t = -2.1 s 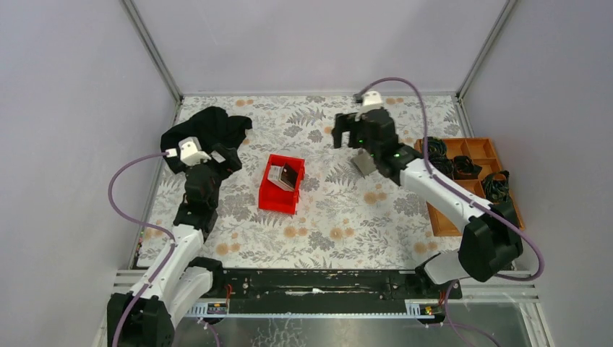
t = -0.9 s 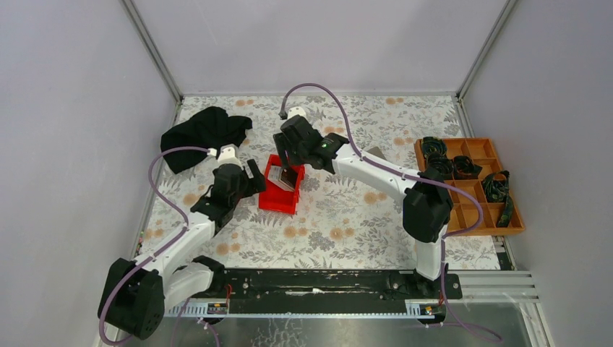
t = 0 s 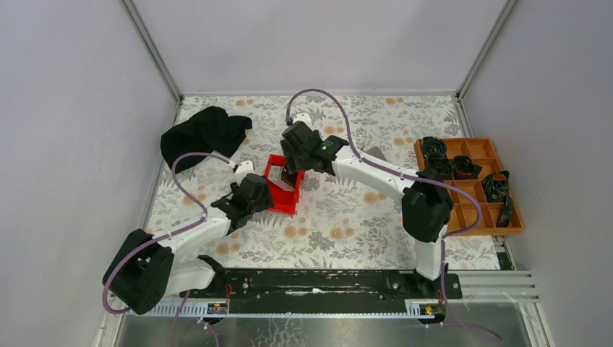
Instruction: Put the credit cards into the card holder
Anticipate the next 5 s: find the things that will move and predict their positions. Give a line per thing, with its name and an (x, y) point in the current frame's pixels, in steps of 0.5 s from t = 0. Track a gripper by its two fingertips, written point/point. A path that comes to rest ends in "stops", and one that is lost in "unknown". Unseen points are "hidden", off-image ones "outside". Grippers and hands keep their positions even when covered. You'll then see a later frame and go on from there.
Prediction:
red plastic bin: (282, 183) (281, 183) (277, 179) (273, 175) stops
black credit card: (289, 175) (289, 175) (281, 170) (275, 166) (273, 164) stops
stack of light-coloured cards: (279, 177) (278, 177) (273, 173) (268, 170) stops
robot's left gripper: (254, 200)/(270, 197) (260, 198)/(267, 196) (262, 198)/(267, 195) (264, 195)/(267, 192) (262, 192)/(266, 189) (254, 190)/(270, 178) (245, 180)/(260, 166) (229, 198)/(244, 183) stops
robot's right gripper: (293, 164)/(311, 159) (300, 164)/(313, 159) (296, 150)/(320, 143) (286, 154)/(311, 143) (288, 150)/(312, 140) (291, 148)/(316, 139) (278, 143)/(300, 132) (258, 159)/(277, 147) (256, 164)/(272, 154) (254, 165)/(268, 157) (259, 162)/(268, 159)

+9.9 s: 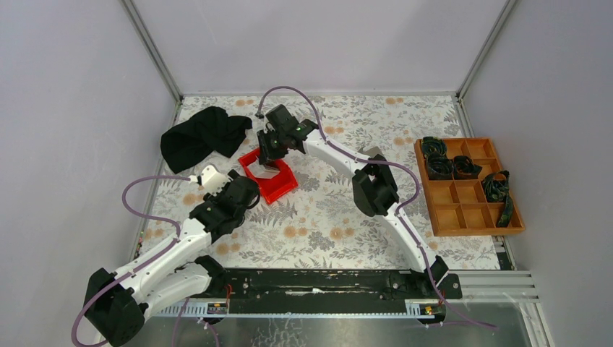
black credit card: (269, 163) (268, 164) (268, 164) (268, 164) (268, 164) (267, 164) (267, 164) (267, 163) (265, 162) (274, 165) (292, 170)
robot's left gripper: (234, 199)/(249, 185) (235, 199)/(250, 186) (235, 199)/(250, 185) (235, 199)/(250, 185) (235, 198)/(250, 185) (235, 198)/(250, 185) (235, 199)/(250, 185) (235, 199)/(250, 186) (235, 198)/(251, 184) (236, 184)/(252, 170) (244, 168)/(259, 157)
robot's right gripper: (260, 163)/(263, 162) (260, 162)/(263, 161) (260, 162)/(263, 161) (260, 162)/(263, 161) (260, 163)/(263, 162) (261, 162)/(264, 161) (267, 158)/(270, 156) (268, 157)/(270, 156) (268, 154)/(268, 154) (272, 149)/(272, 149) (287, 133)/(287, 133)

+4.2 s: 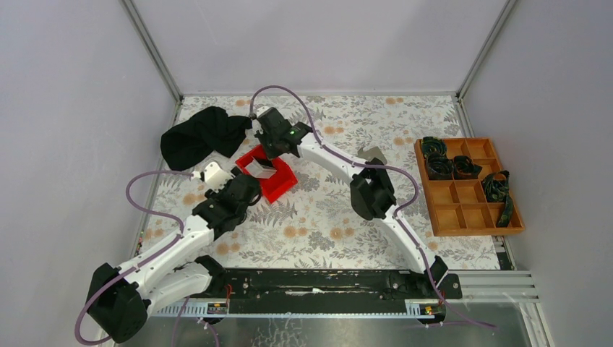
black credit card: (264, 162) (282, 167) (300, 172) (316, 177) (316, 181) (310, 187) (306, 188) (304, 188) (306, 185) (306, 175) (306, 167)
robot's left gripper: (234, 196)/(250, 183) (237, 176)/(253, 162) (260, 162)/(276, 156) (284, 159)/(297, 161) (299, 175)/(308, 181) (302, 178)/(308, 183) (303, 181)/(305, 183) (302, 182)/(302, 182) (302, 179)/(302, 179) (299, 165)/(299, 165) (300, 161)/(300, 161)
robot's right gripper: (268, 154)/(268, 154) (273, 133)/(273, 133) (307, 143)/(307, 143) (325, 174)/(325, 174) (323, 175)/(323, 175) (318, 180)/(318, 180) (314, 182)/(314, 182) (313, 180)/(313, 180) (310, 172)/(314, 171) (311, 171)/(316, 171) (309, 165)/(311, 165)

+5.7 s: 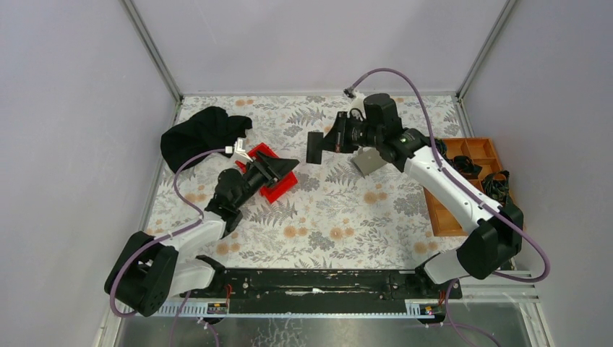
black credit card: (314, 148) (351, 147) hidden hidden hidden (368, 151) (360, 155) (353, 155) (350, 157) (350, 165) (347, 171)
grey card holder: (369, 161) (369, 161) (369, 161) (369, 161) (368, 162) (361, 173) (357, 183) (354, 188) stops
robot's left gripper: (294, 164)/(298, 159) (303, 169)/(312, 165) (318, 184)/(328, 183) (305, 201)/(316, 201) (304, 203)/(315, 202) (308, 205)/(319, 204) (317, 209)/(327, 208) (323, 201)/(335, 199) (327, 198)/(340, 197) (334, 196)/(348, 194) (327, 191)/(342, 190)
robot's right gripper: (319, 146)/(319, 146) (356, 141)/(356, 141) (388, 135)/(388, 135) (392, 130)/(392, 130) (380, 134)/(380, 134) (372, 147)/(372, 147) (357, 157)/(357, 157) (356, 145)/(356, 145) (350, 151)/(350, 151) (352, 161)/(352, 161) (348, 164)/(348, 164)

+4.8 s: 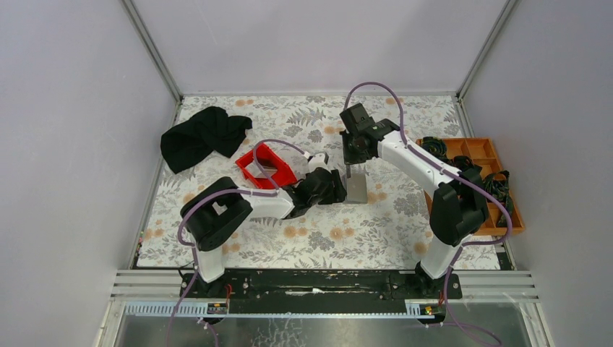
black credit card: (348, 169) (345, 174) (343, 180) (347, 182) hidden hidden hidden hidden (347, 186) stops
robot's right gripper: (349, 162)/(349, 162) (346, 171)/(346, 171) (346, 176)/(346, 176) (350, 174)/(350, 174) (352, 174)/(352, 174) (354, 176)/(354, 176) (351, 179)/(351, 179) (350, 181)/(350, 181) (352, 181)/(352, 181) (349, 174)/(349, 174) (353, 174)/(353, 174)

